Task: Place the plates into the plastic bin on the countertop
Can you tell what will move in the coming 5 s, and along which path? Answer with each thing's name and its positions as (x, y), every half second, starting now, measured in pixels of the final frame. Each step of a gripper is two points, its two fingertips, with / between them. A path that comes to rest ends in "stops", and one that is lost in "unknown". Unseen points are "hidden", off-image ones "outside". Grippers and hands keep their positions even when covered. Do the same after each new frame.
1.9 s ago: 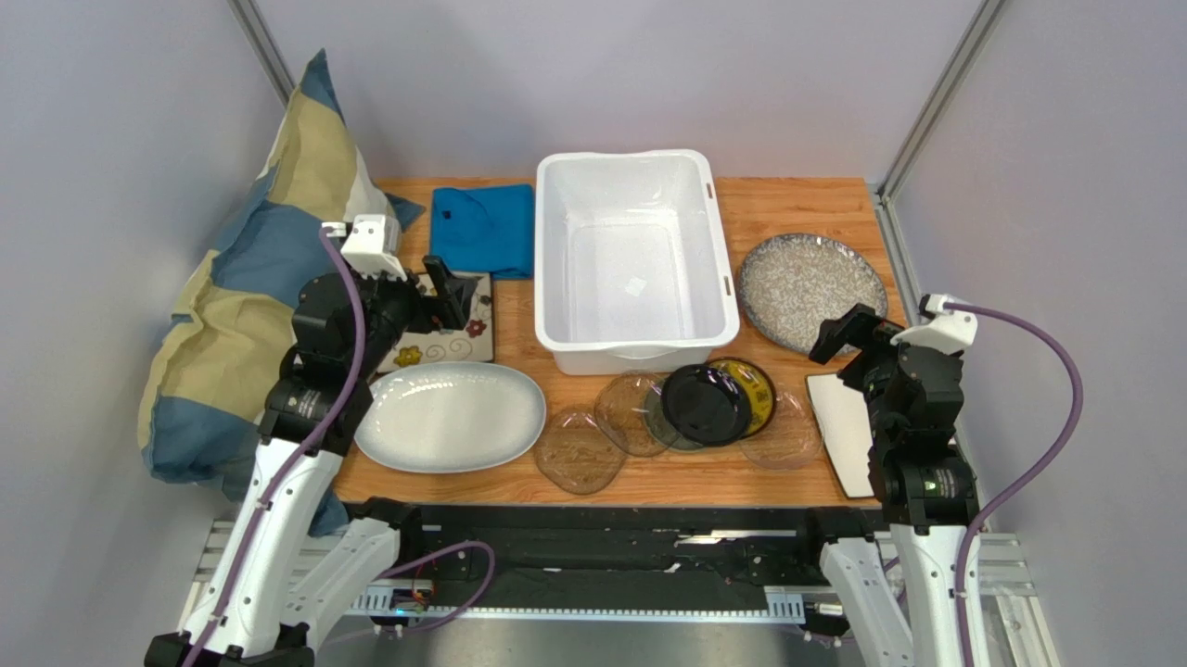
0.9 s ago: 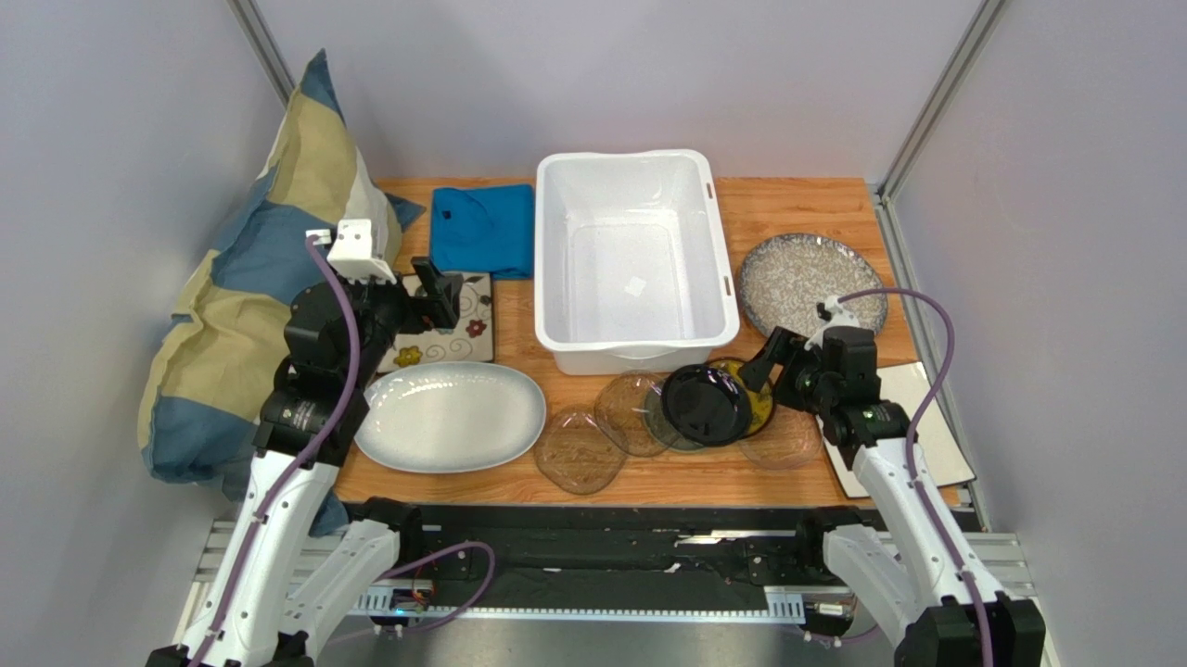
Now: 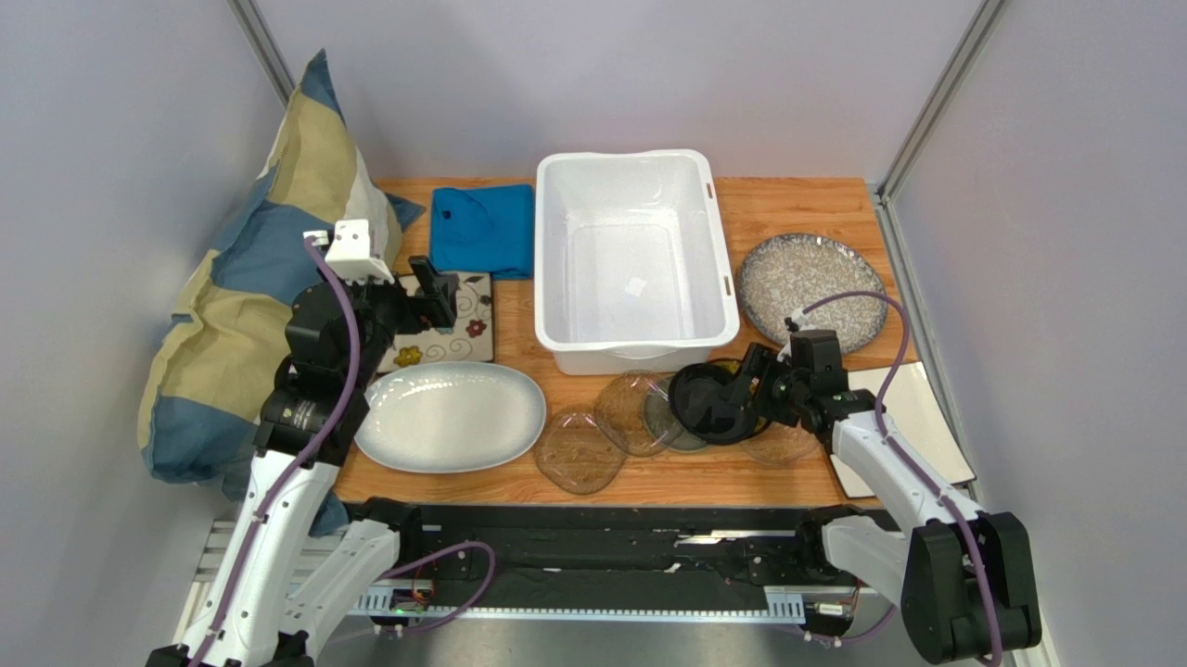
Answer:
black plate: (714, 402) (693, 407) (688, 408) (688, 408) (683, 408) (684, 408) (681, 406) (682, 404) (686, 404) (682, 374) (672, 313)
robot's right gripper: (719, 393)/(749, 408) (730, 402)/(733, 403) (728, 400)/(731, 402) (716, 406)/(737, 418) (704, 405)/(724, 419) (703, 405)/(720, 420) (708, 417)/(713, 423) (715, 421)/(715, 421) (724, 424)/(724, 424) (720, 380)/(720, 380) (708, 313)/(708, 313)

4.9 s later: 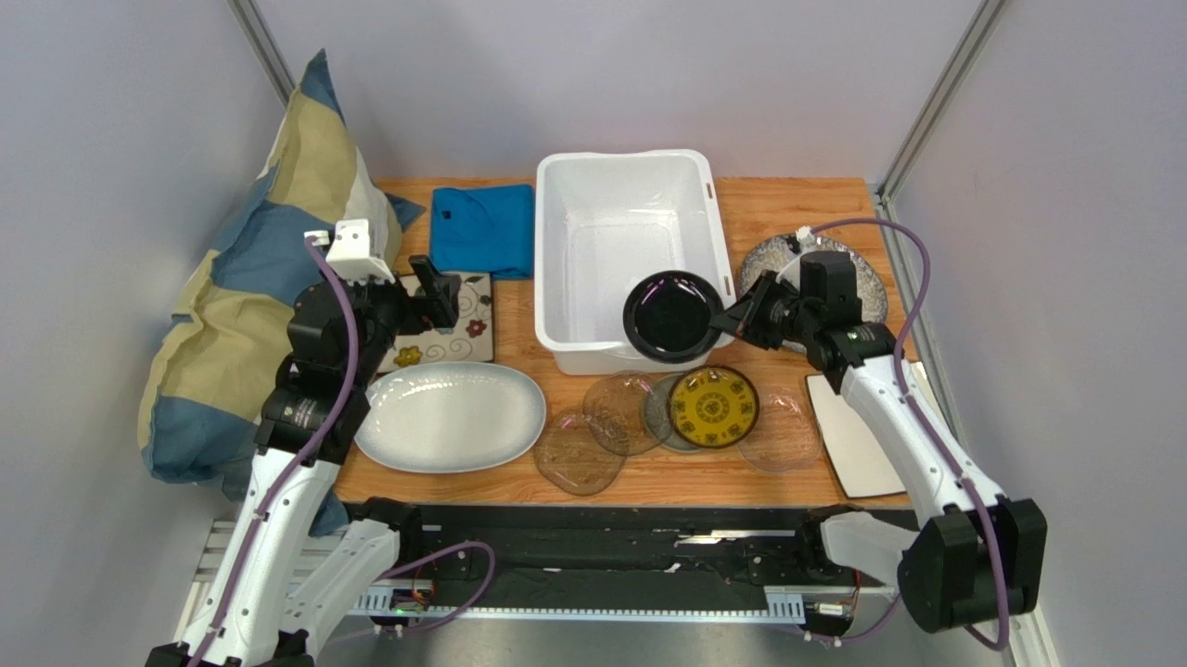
yellow patterned plate: (712, 406) (712, 406) (712, 407) (711, 408) (710, 408) (710, 408) (710, 408) (710, 408) (721, 402) (760, 373) (768, 333)
robot's right gripper: (711, 322)/(711, 322) (700, 302)/(700, 302) (692, 298)/(706, 308) (708, 291)/(730, 304) (726, 365)/(753, 383) (735, 392)/(759, 412) (737, 409)/(758, 426) (739, 413)/(749, 421) (748, 414)/(748, 414) (789, 383)/(789, 383) (848, 358)/(848, 359)

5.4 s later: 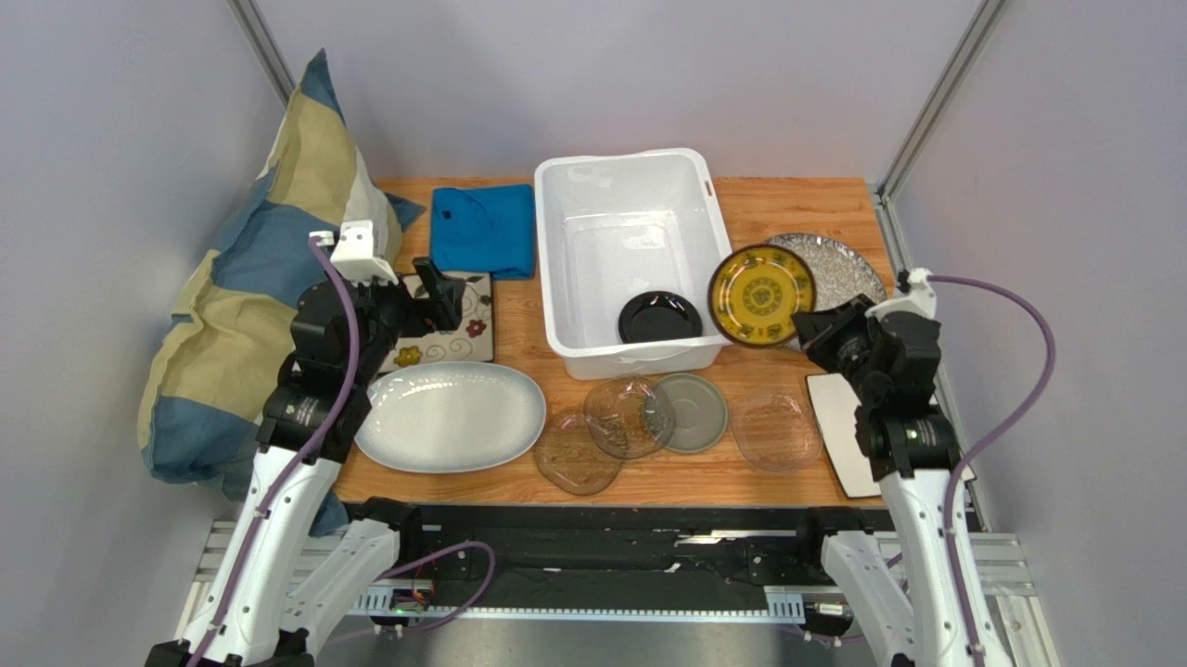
yellow patterned plate: (760, 296) (727, 307) (713, 302) (701, 302) (662, 316) stops
smoky glass plate: (629, 417) (629, 417) (629, 417) (629, 417) (629, 417) (629, 417) (629, 417) (629, 417) (629, 417) (633, 417) (662, 418)
robot's right gripper: (794, 315)/(795, 315) (756, 323)/(757, 323) (741, 317)/(741, 317) (730, 306)/(738, 316) (727, 302)/(739, 317) (741, 314)/(755, 329) (721, 373)/(736, 385) (675, 411)/(692, 421) (663, 414)/(680, 423) (665, 421)/(665, 421) (697, 428)/(697, 428)

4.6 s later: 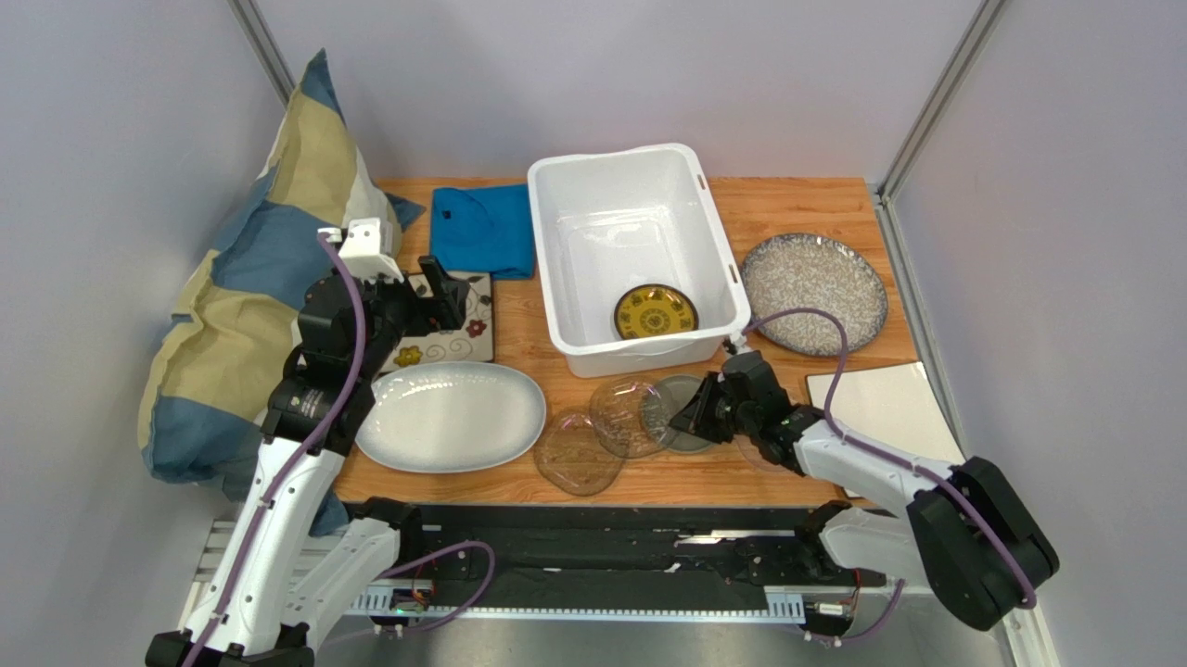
smoky glass plate: (634, 417) (669, 411) (679, 348) (660, 276) (651, 253) (664, 291) (673, 309) (664, 313) stops
robot's right gripper: (670, 423)/(670, 423) (709, 430)/(709, 430) (737, 407)/(737, 407) (691, 255)/(691, 255) (679, 249)/(679, 249) (701, 288)/(701, 288) (706, 310)/(711, 311) (689, 297)/(717, 301) (667, 255)/(692, 261) (617, 371)/(638, 371) (605, 426)/(625, 429)

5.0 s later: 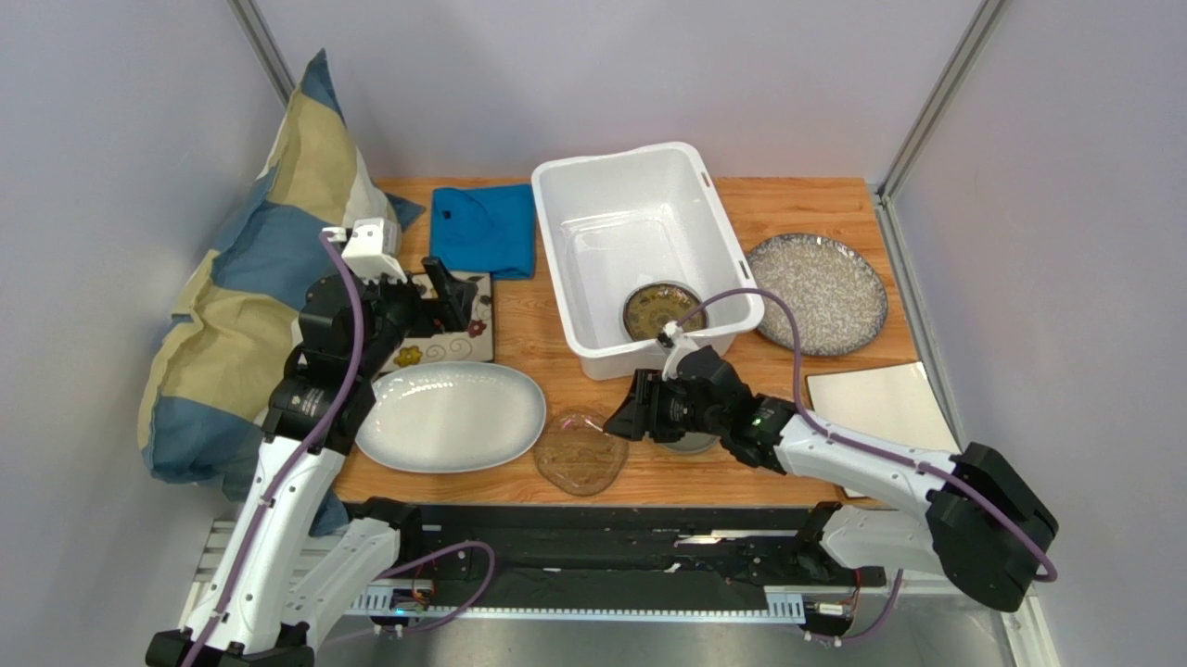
smoky glass plate: (579, 450) (579, 450) (576, 454) (585, 458) (603, 462) (602, 437) (600, 342) (612, 282) (616, 303) (616, 317) (616, 328)
robot's right gripper: (605, 426)/(625, 429) (612, 446)/(633, 451) (604, 449)/(622, 453) (617, 450)/(617, 450) (646, 459)/(646, 459) (645, 438)/(645, 438) (638, 333)/(638, 333) (660, 259)/(660, 259) (648, 292)/(648, 292) (645, 301)/(645, 301) (632, 330)/(648, 323)

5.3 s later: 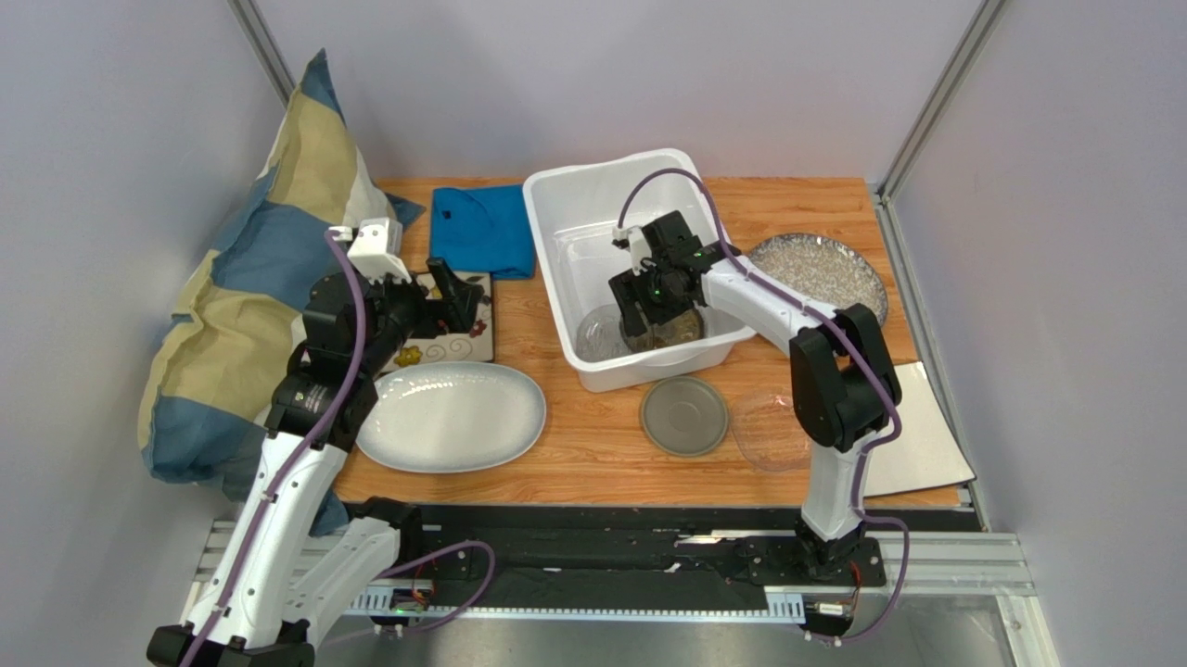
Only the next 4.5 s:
pink glass plate: (777, 430) (777, 430) (777, 430) (777, 430) (777, 430) (777, 430) (778, 433) (781, 446) (785, 433) (783, 360)
robot's right gripper: (626, 332)/(656, 320) (623, 285)/(657, 273) (668, 318)/(706, 313) (727, 395)/(766, 403) (727, 437)/(765, 444) (723, 445)/(758, 450) (725, 434)/(742, 436) (732, 437)/(732, 437) (733, 425)/(733, 425) (750, 336)/(750, 336)

